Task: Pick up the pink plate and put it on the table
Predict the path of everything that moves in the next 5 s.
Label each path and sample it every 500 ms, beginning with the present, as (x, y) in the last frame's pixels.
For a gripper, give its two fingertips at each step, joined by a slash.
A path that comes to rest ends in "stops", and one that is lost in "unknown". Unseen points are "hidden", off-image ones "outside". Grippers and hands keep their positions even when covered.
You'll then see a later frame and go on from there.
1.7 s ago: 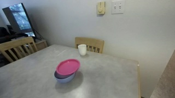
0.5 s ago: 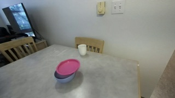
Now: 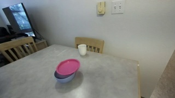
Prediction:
gripper: outside (23, 30)/(17, 30) (36, 38)/(34, 34) (36, 38)/(35, 35) (42, 45)/(41, 43) (49, 57)/(47, 53) (51, 59)/(48, 55) (57, 61)/(53, 60) (63, 59)/(58, 58) (68, 63)/(62, 62) (70, 61)/(63, 61)

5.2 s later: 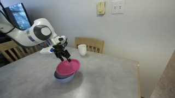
pink plate: (68, 67) (68, 67) (71, 69) (72, 71) (73, 71) (69, 63) (61, 57) (54, 54) (56, 57) (55, 61) (54, 64)
blue bowl: (65, 75) (65, 74) (64, 76) (62, 79) (58, 81) (49, 84) stops
gripper: (69, 61)/(63, 61) (69, 65)/(63, 64) (68, 66)/(66, 66) (68, 66)/(67, 65) (69, 64)/(69, 64) (67, 57)/(66, 57) (59, 50)/(59, 50) (52, 47)/(52, 47) (54, 51)/(54, 51) (54, 55)/(54, 55) (52, 60)/(51, 60)

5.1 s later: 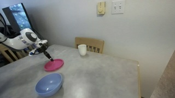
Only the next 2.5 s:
gripper: (52, 60)/(51, 59) (52, 57)/(51, 55) (48, 53)/(47, 51) (42, 48)/(40, 45) stops

